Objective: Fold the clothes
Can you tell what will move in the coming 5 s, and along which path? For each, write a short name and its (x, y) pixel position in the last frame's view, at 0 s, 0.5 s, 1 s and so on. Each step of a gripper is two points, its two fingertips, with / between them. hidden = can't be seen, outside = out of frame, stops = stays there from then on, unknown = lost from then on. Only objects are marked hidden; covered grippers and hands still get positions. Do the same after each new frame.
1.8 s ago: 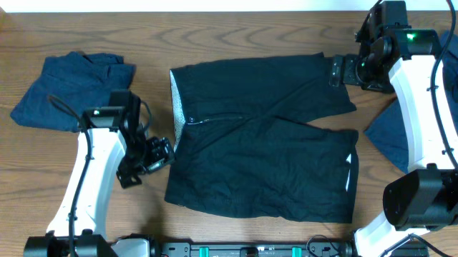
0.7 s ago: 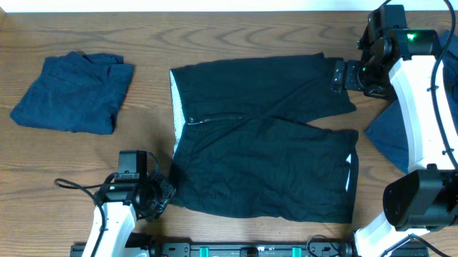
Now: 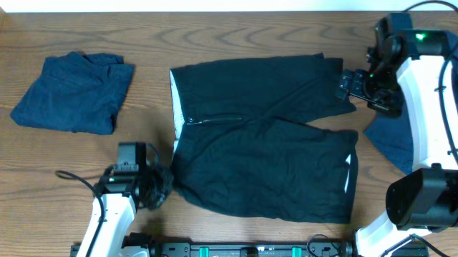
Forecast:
robot's left gripper: (173, 185)/(173, 184) (172, 173)/(172, 172) (172, 181)/(172, 180) (172, 182)/(172, 181) (172, 182)/(172, 181) (172, 184)/(172, 183) (172, 184)/(172, 183) (172, 184)/(172, 183) (170, 171)/(171, 171) (163, 155)/(164, 154) (163, 169)/(164, 168)
robot's right gripper: (338, 99)/(375, 114) (319, 141)/(352, 161) (303, 204)/(331, 229) (309, 199)/(330, 229) (310, 210)/(333, 238) (312, 200)/(331, 225) (311, 200)/(329, 224) (312, 207)/(316, 212) (324, 217)/(325, 219) (339, 176)/(340, 177) (313, 189)/(320, 192)

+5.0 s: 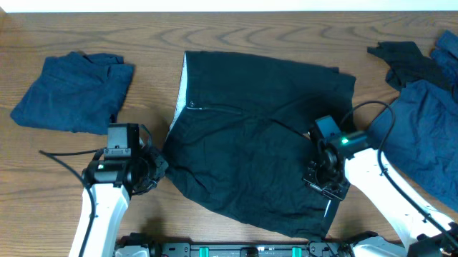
dark teal shorts: (263, 140) (263, 140) (262, 133) (261, 126) (262, 127) (262, 127) (263, 127) (262, 127) (262, 128) (265, 128) (265, 106)
robot's left gripper: (163, 169)/(164, 168) (165, 172)/(166, 172) (166, 160)/(166, 159) (172, 153)/(173, 152) (172, 156)/(173, 156) (172, 158)/(173, 158) (172, 158)/(173, 158) (172, 158)/(173, 158) (172, 159)/(173, 158) (171, 172)/(171, 171) (165, 138)/(166, 138)
robot's right gripper: (313, 189)/(320, 192) (305, 172)/(305, 172) (306, 142)/(306, 142) (325, 135)/(326, 136) (311, 169)/(331, 180) (305, 195)/(321, 211) (316, 194)/(333, 213) (314, 206)/(328, 226) (314, 210)/(316, 213) (331, 199)/(331, 199) (351, 147)/(351, 147)

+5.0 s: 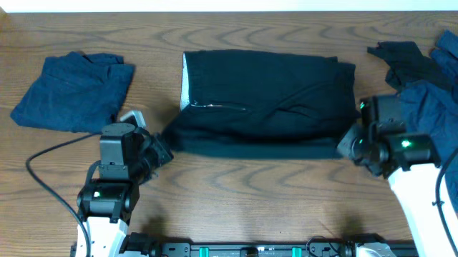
dark teal shorts: (265, 106) (270, 94) (270, 91) (270, 91) (270, 91) (270, 91) (270, 93) (271, 99) (271, 102) stops
robot's left gripper: (165, 138)/(166, 138) (170, 97)/(170, 96) (175, 71)/(176, 71) (179, 70)/(180, 70) (171, 64)/(191, 50) (181, 95)/(202, 82) (179, 106)/(203, 96) (174, 136)/(200, 125) (166, 121)/(194, 112) (196, 94)/(222, 91) (194, 118)/(218, 113)
robot's right gripper: (351, 147)/(351, 147) (354, 92)/(354, 92) (349, 75)/(349, 75) (344, 76)/(344, 76) (337, 49)/(364, 70) (345, 95)/(354, 100) (334, 120)/(345, 126) (337, 143)/(346, 147) stops

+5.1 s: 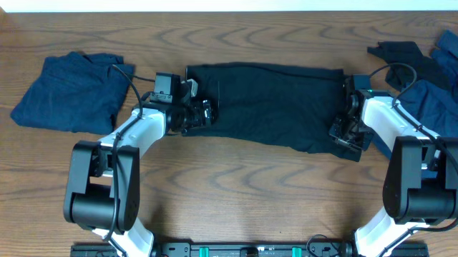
dark teal shorts: (270, 107) (259, 119) (259, 119) (259, 119) (259, 119) (259, 119) (257, 119) (250, 119) (242, 119) (233, 118) (225, 115)
robot's left gripper: (194, 123)/(216, 118) (169, 148)/(192, 140) (165, 118)/(193, 111) (180, 126)/(206, 121) (180, 126)/(206, 121) (173, 122)/(202, 118) (146, 127)/(174, 117) (173, 131)/(191, 124) (178, 137)/(178, 136) (159, 123)/(159, 123) (160, 117)/(161, 116)
robot's right gripper: (340, 142)/(350, 147) (343, 133)/(353, 137) (322, 88)/(322, 88) (293, 96)/(293, 96) (323, 76)/(328, 78) (328, 79)/(340, 83) (318, 87)/(333, 90) (312, 99)/(328, 102) (313, 101)/(327, 103) (283, 109)/(283, 109) (225, 139)/(225, 139)

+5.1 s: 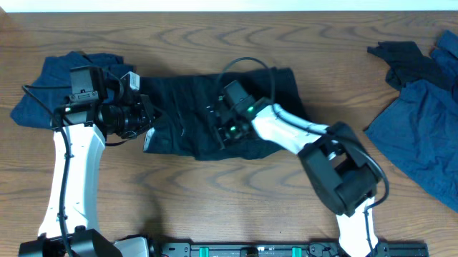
dark teal shorts: (223, 115) (224, 117) (227, 118) (237, 116) (244, 116) (248, 118) (248, 119) (248, 120) (248, 120) (249, 122) (252, 126)
robot's left gripper: (164, 115)/(164, 115) (169, 111)/(169, 110) (168, 108)/(169, 107) (197, 101)/(197, 101) (230, 106)/(230, 106) (248, 111)/(249, 111) (241, 111)/(259, 110) (214, 102)/(231, 98) (206, 113)/(216, 111) (212, 136)/(222, 135) (217, 153)/(219, 152)
robot's right gripper: (215, 142)/(215, 142) (214, 147)/(214, 147) (293, 110)/(293, 110) (292, 130)/(292, 130) (290, 130)/(290, 130) (290, 130)/(290, 130) (290, 130)/(290, 130) (301, 126)/(301, 126) (272, 81)/(272, 81) (270, 108)/(270, 108) (293, 102)/(293, 102)

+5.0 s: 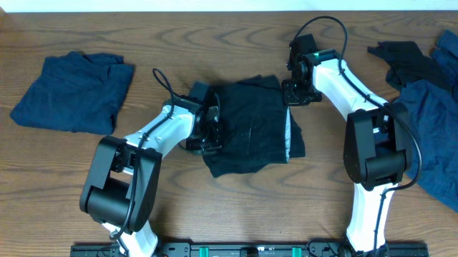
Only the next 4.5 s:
dark teal shorts: (252, 126) (251, 136) (250, 140) (249, 144) (249, 132) (249, 132) (249, 132) (250, 133) (165, 101) (104, 70)
robot's left gripper: (217, 153)/(219, 152) (210, 139)/(215, 139) (193, 102)/(200, 101) (196, 142)/(198, 141) (191, 173)/(191, 173) (184, 121)/(216, 118) (202, 126)/(229, 124) (217, 128)/(217, 128) (133, 84)/(133, 84) (70, 62)/(71, 62)
robot's right gripper: (293, 102)/(293, 102) (293, 106)/(293, 106) (271, 132)/(273, 131) (276, 158)/(278, 158) (281, 112)/(285, 111) (279, 102)/(292, 101) (283, 99)/(303, 97) (284, 105)/(304, 103) (286, 109)/(305, 107) (286, 110)/(305, 108)

